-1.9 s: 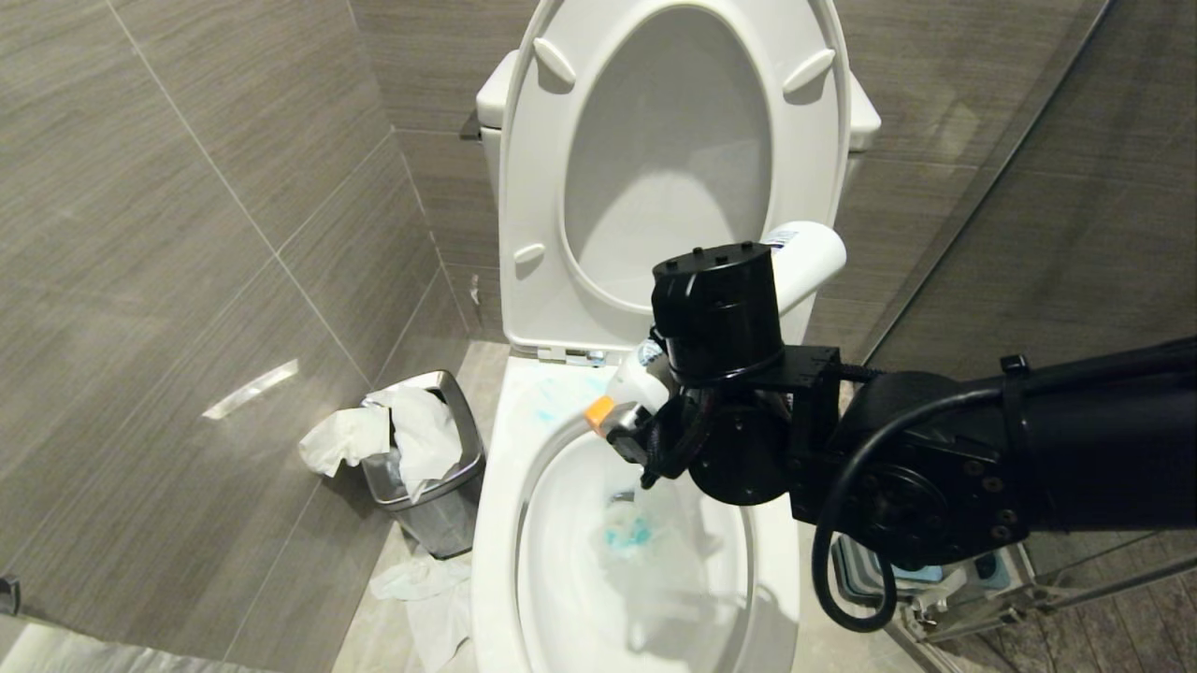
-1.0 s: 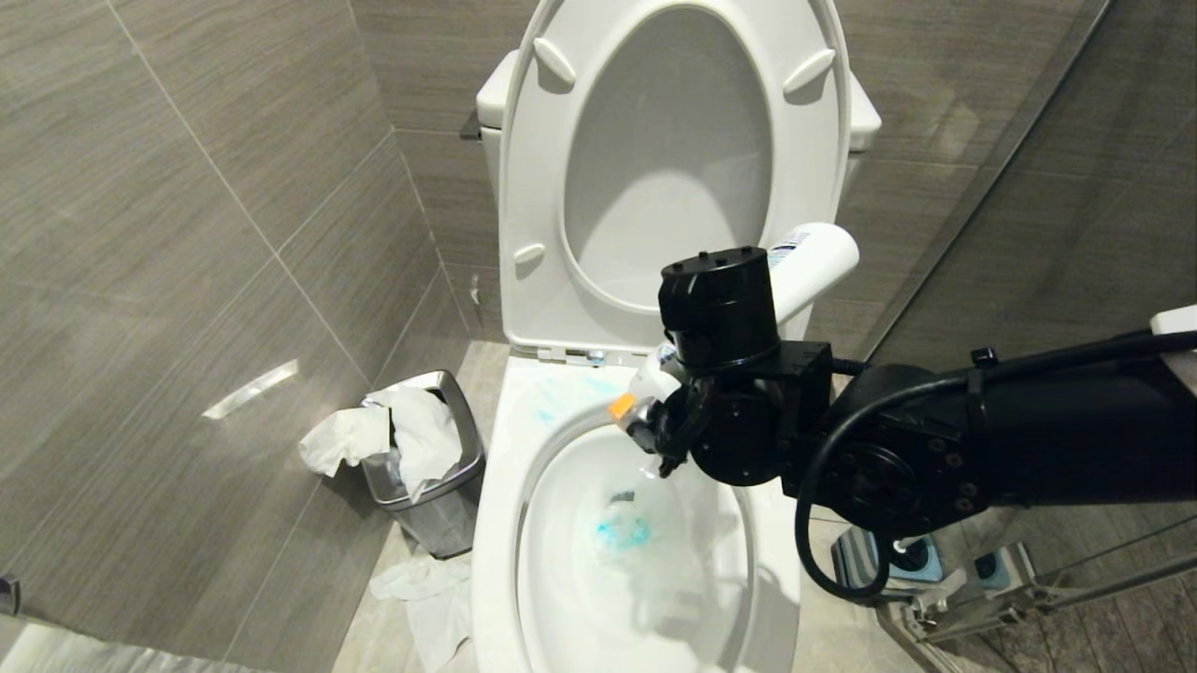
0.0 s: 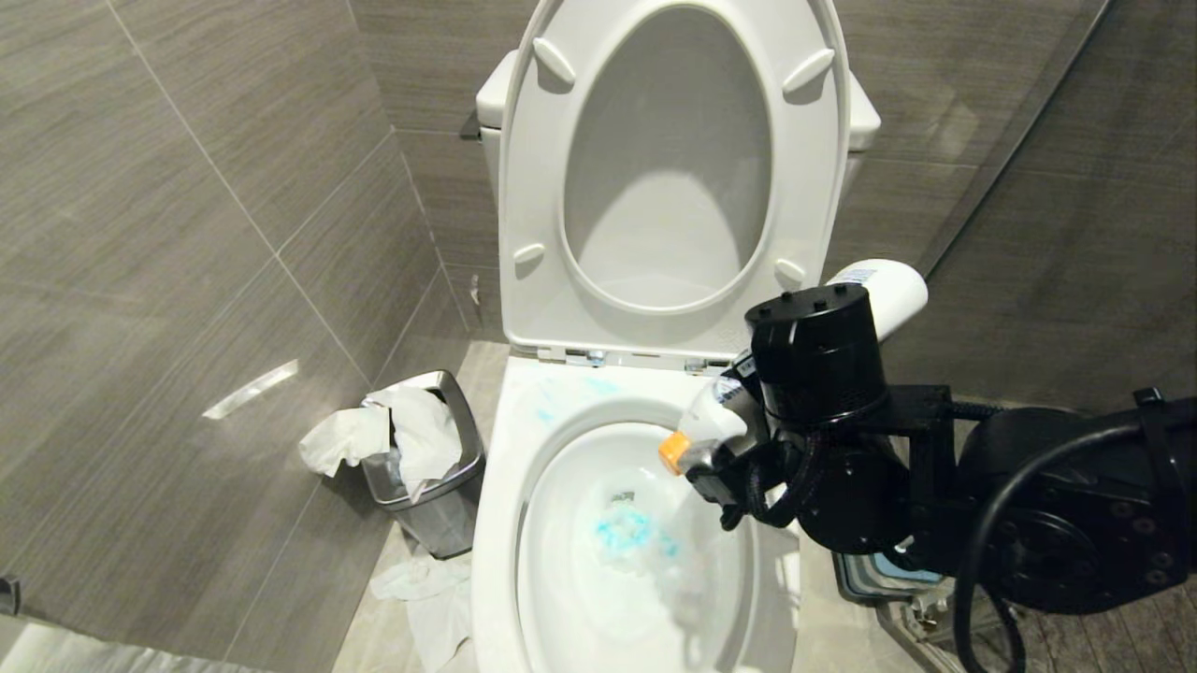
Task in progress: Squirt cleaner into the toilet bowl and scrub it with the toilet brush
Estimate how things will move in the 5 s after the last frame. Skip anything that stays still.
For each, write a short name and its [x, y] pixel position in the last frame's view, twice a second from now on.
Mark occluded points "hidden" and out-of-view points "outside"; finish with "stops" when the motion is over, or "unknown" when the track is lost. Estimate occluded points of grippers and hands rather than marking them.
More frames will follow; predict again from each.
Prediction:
white cleaner bottle with orange cap: [799, 365] [789, 365] [780, 366] [772, 355] [762, 340] [770, 327] [857, 314] [938, 308] [923, 298] [887, 329] [868, 352]
robot's right gripper: [786, 352] [759, 366] [756, 361] [787, 327] [772, 306] [771, 313] [878, 302] [974, 300] [930, 282] [894, 313] [874, 338]

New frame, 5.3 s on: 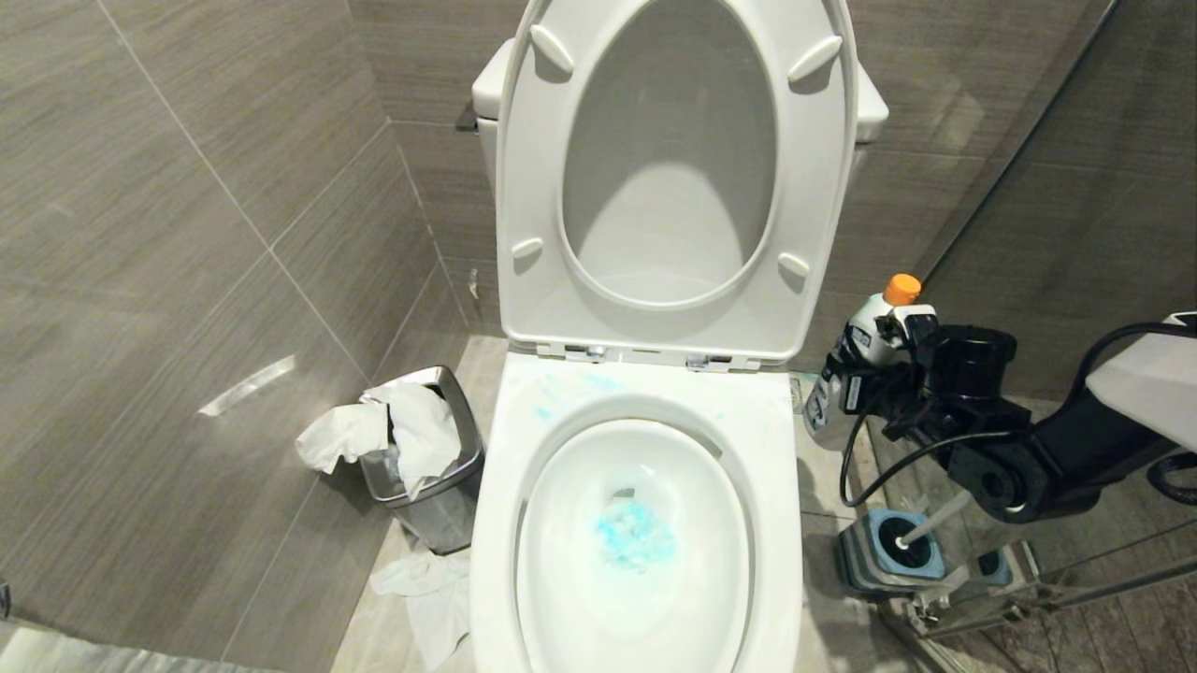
white cleaner bottle with orange cap: [858, 365] [853, 359] [856, 340] [864, 327] hidden hidden hidden hidden hidden hidden hidden
toilet brush with white handle: [948, 512] [963, 498] [983, 487] [1009, 480] [1046, 468] [1074, 456] stops
robot's right gripper: [864, 351] [859, 344] [858, 327] [858, 303] [851, 302] [850, 281] [847, 272] [840, 271] [835, 272] [833, 275] [834, 292]

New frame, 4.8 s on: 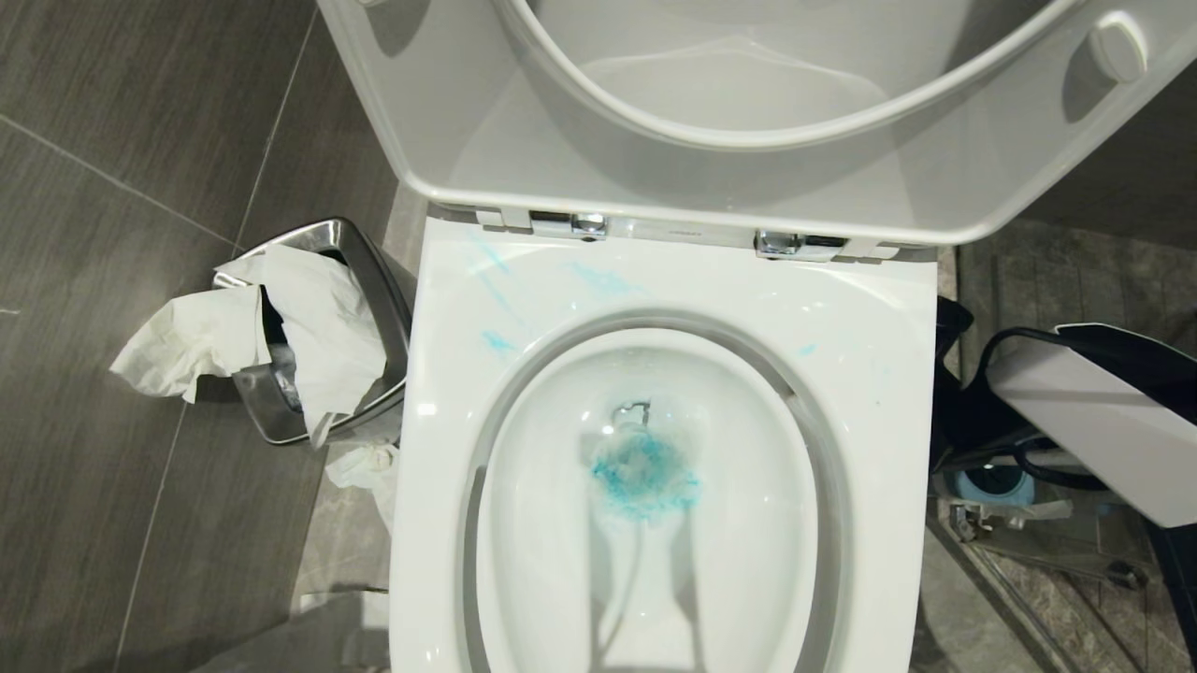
robot's right gripper: [833, 279] [839, 308] [872, 345] [919, 350] [943, 344] [976, 295] [1027, 201] [1123, 198] outside [1022, 399] outside

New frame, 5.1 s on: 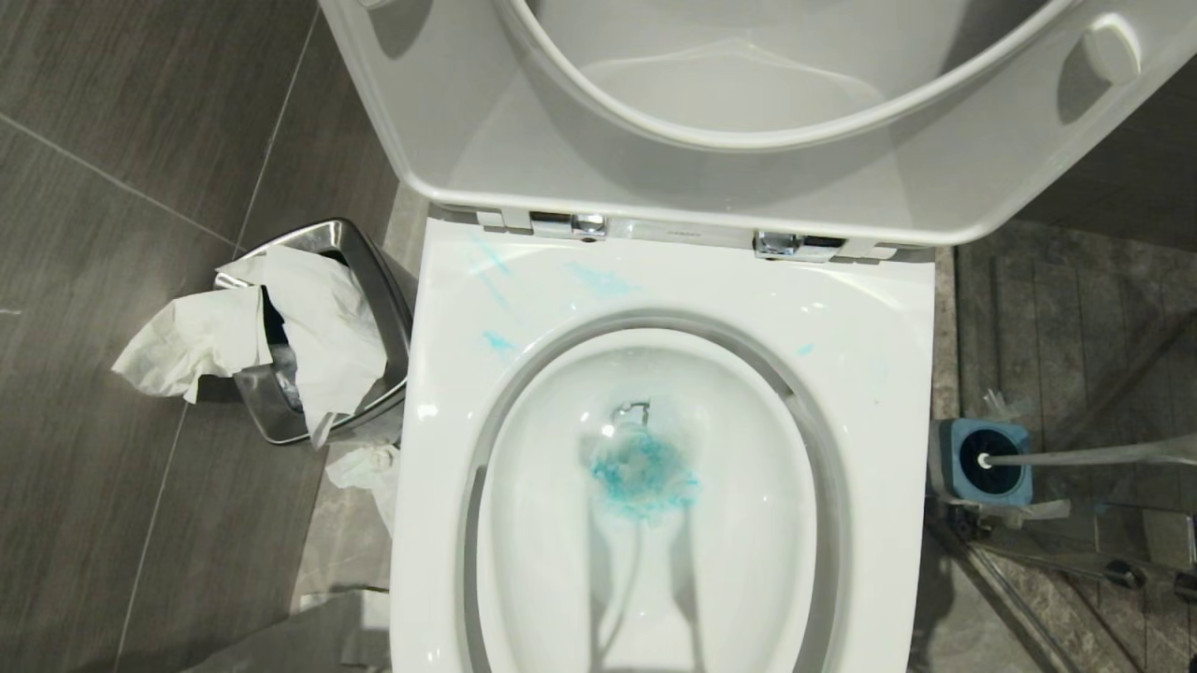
toilet brush with white handle: [1074, 456] [1074, 456] [1074, 456] [1074, 456] [1074, 456] [1074, 456] [1074, 456] [1074, 455] [1075, 448] [1065, 422] [1037, 398]
robot's right gripper: outside [1186, 622] [1166, 586] [1161, 564] [1174, 507] [1167, 487] [1151, 456] [1157, 429] [1158, 426] [1171, 432] outside

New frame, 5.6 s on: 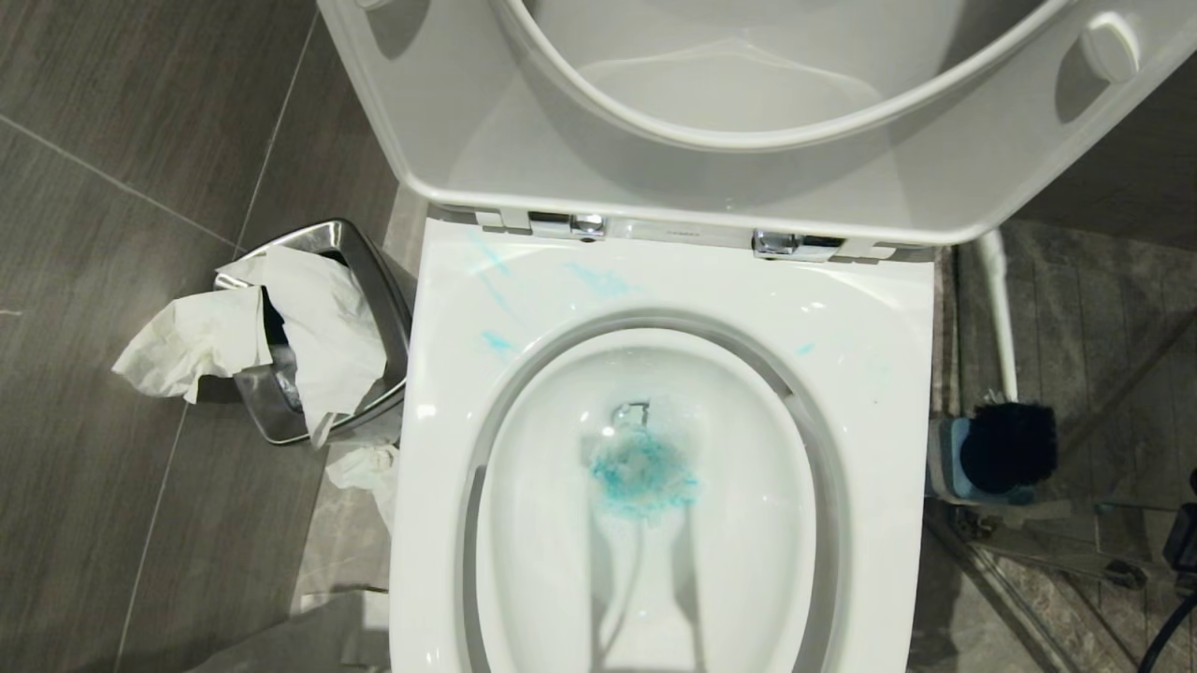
robot's right gripper: outside outside [1191, 433] [1095, 398] [1049, 340] [1024, 334] [1016, 335] [1006, 330] [1002, 319] [996, 318] [992, 315]

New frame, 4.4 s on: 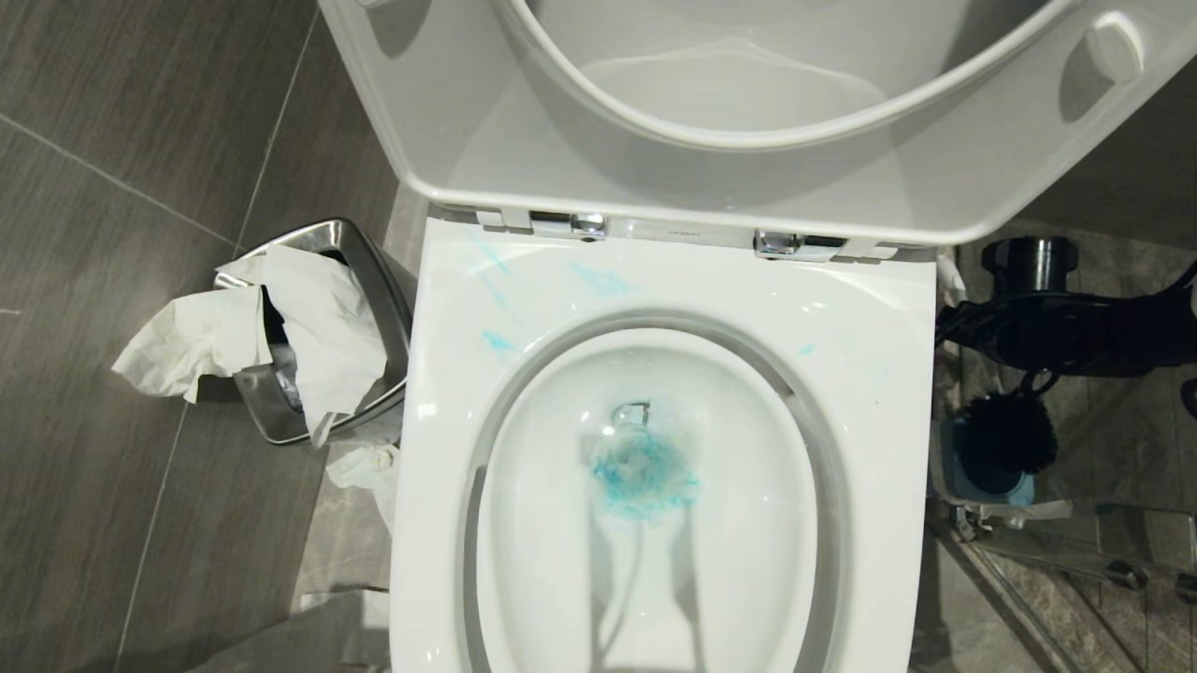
robot's right gripper: [998, 318] [992, 315] [987, 315] [990, 318] [988, 318] [983, 320] [985, 313] [986, 310] [993, 310] [1005, 318] [1021, 337]

